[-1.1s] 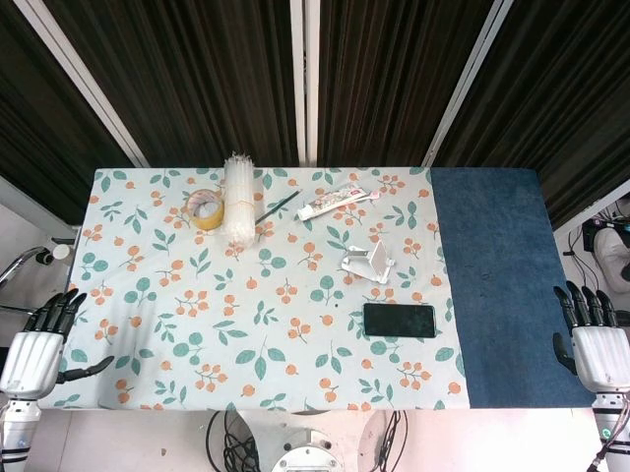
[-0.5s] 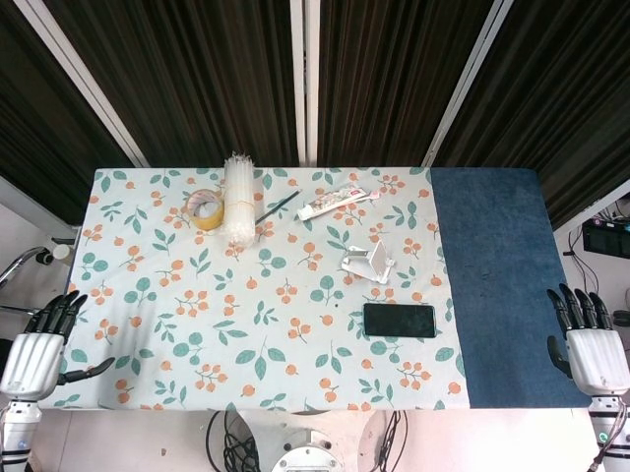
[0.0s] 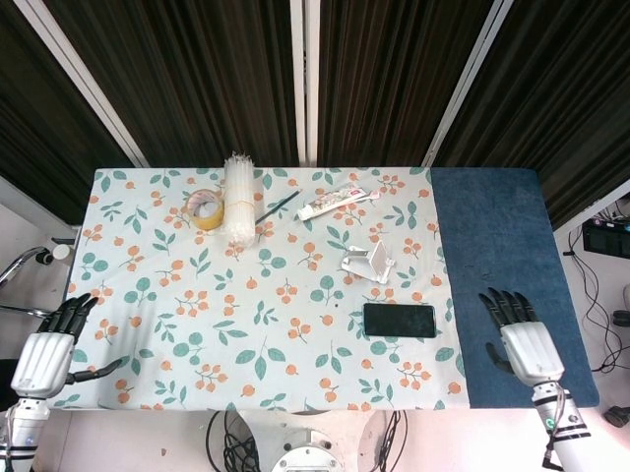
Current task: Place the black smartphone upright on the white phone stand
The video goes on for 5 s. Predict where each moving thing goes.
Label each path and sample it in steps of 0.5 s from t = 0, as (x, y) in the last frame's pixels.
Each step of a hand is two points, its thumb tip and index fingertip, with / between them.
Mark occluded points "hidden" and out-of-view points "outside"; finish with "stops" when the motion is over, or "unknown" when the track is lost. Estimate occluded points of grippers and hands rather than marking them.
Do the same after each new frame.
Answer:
black smartphone: (400, 321) (400, 321) (400, 321) (400, 320) (401, 319) (401, 319) (398, 318) (396, 316) (394, 312) (392, 302) (395, 271)
left robot hand: (121, 360)/(98, 298) (117, 364)/(93, 302) (114, 366)/(91, 303) (112, 367)/(89, 304) (112, 367)/(90, 304) (114, 368)/(91, 305) (113, 368)/(90, 305) (114, 368)/(91, 305) (114, 367)/(91, 305) (113, 368)/(90, 306) (110, 371)/(87, 309)
right robot hand: (488, 343)/(479, 294) (431, 339)/(417, 290) (400, 339)/(386, 292) (393, 336)/(381, 295) (395, 335)/(384, 298) (397, 335)/(387, 299) (395, 334)/(383, 299) (393, 333)/(383, 297) (391, 330)/(382, 293) (390, 321)/(384, 282) (388, 290)/(394, 249)

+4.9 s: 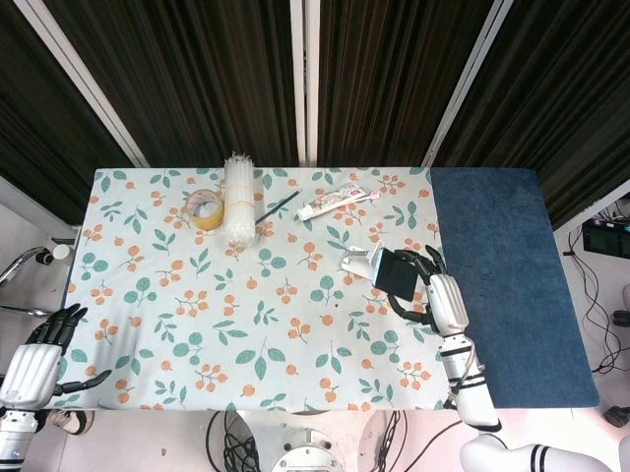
black smartphone: (396, 274) (392, 258) (392, 250) (387, 248) (384, 249) (384, 251) (384, 251) (383, 251) (382, 253) stops
right robot hand: (389, 294)/(395, 252) (385, 273)/(393, 236) (384, 265)/(396, 227) (380, 263)/(390, 226) (374, 260)/(386, 228) (373, 260)/(385, 229) (374, 260)/(385, 230) (374, 261)/(384, 231) (374, 265)/(383, 232) (371, 271)/(385, 230) (377, 281)/(399, 227)

